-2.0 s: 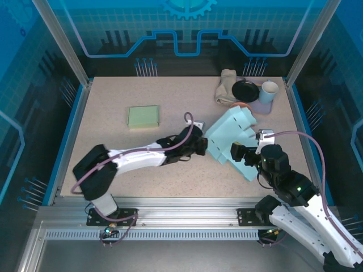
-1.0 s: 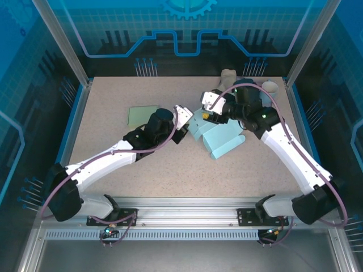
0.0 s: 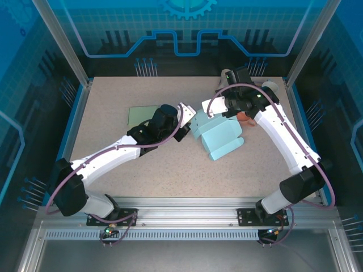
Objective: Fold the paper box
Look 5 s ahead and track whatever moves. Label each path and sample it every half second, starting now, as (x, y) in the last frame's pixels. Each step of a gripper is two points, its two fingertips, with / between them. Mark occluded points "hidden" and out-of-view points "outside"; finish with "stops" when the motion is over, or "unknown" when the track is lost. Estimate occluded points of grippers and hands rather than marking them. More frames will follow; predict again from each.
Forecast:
light blue paper box: (218, 131) (218, 131) (213, 132) (208, 134) (204, 137) stops
robot's left gripper: (188, 121)/(188, 121) (188, 121)/(188, 121) (186, 120)/(187, 120) (150, 118)/(161, 118) (161, 113)/(171, 114) (183, 113)/(191, 114) (189, 118)/(198, 118) (192, 122)/(202, 122) (179, 112)/(188, 113) (184, 113)/(193, 115) (197, 115)/(206, 117)
robot's right gripper: (222, 107)/(219, 97) (220, 108)/(217, 100) (219, 106)/(219, 106) (213, 102)/(213, 102) (214, 114)/(214, 114) stops

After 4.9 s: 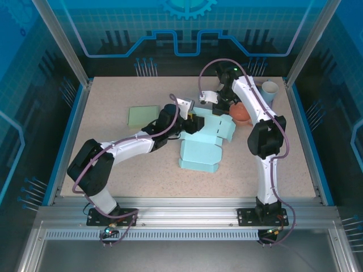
light blue paper box: (204, 138) (203, 137) (204, 136) (204, 137) (200, 141) stops
robot's left gripper: (195, 116)/(204, 119) (181, 125)/(191, 127) (180, 132)/(189, 133) (188, 132)/(196, 133) (155, 123)/(163, 122) (154, 135)/(161, 135) (158, 134)/(165, 134) (163, 134)/(168, 134) (160, 135)/(166, 135) (169, 137)/(174, 138) (171, 137)/(177, 137)
robot's right gripper: (214, 114)/(214, 114) (214, 114)/(214, 114) (214, 114)/(214, 114) (214, 114)/(214, 114) (210, 119)/(210, 119) (200, 115)/(200, 115) stops

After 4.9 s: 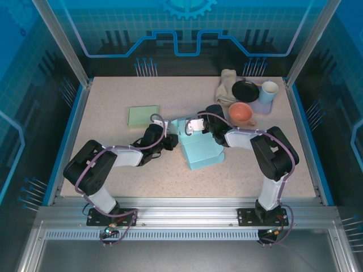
robot's left gripper: (171, 137)/(176, 137) (173, 135)/(178, 136) (160, 129)/(165, 130) (157, 127)/(162, 127) (167, 130)/(171, 131) (171, 131)/(175, 132) (173, 132)/(179, 134) (172, 136)/(178, 138) (173, 134)/(180, 136) (176, 133)/(182, 135) (175, 132)/(183, 133)

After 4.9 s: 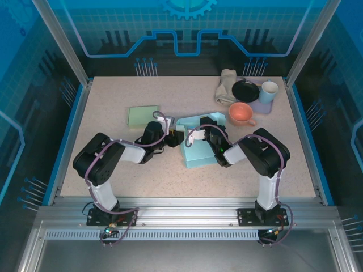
light blue paper box: (202, 139) (202, 139) (200, 136) (200, 136) (200, 137) (199, 137) (197, 142) (190, 140) stops
robot's left gripper: (176, 132)/(183, 133) (176, 132)/(185, 134) (175, 128)/(183, 129) (174, 127)/(181, 128) (176, 129)/(182, 131) (174, 127)/(181, 128) (175, 126)/(180, 128) (169, 124)/(171, 124) (167, 124)/(173, 124) (166, 130)/(175, 131) (170, 131)/(175, 132)

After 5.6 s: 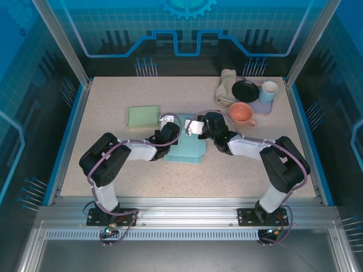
robot's right gripper: (196, 122)/(197, 119) (207, 108)/(214, 103) (195, 111)/(204, 111) (196, 113)/(204, 115) (190, 112)/(198, 115) (188, 115)/(197, 117) (193, 118)/(202, 119) (185, 117)/(194, 119) (190, 126)/(200, 125) (193, 128)/(203, 127) (199, 129)/(210, 128)

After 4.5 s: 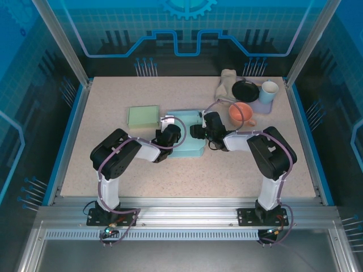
robot's right gripper: (193, 128)/(203, 127) (199, 129)/(210, 128) (190, 125)/(199, 124) (186, 126)/(195, 126) (189, 123)/(198, 122) (212, 111)/(223, 110) (213, 118)/(223, 117) (204, 121)/(214, 118) (198, 124)/(207, 118) (197, 125)/(206, 120) (191, 129)/(200, 123)

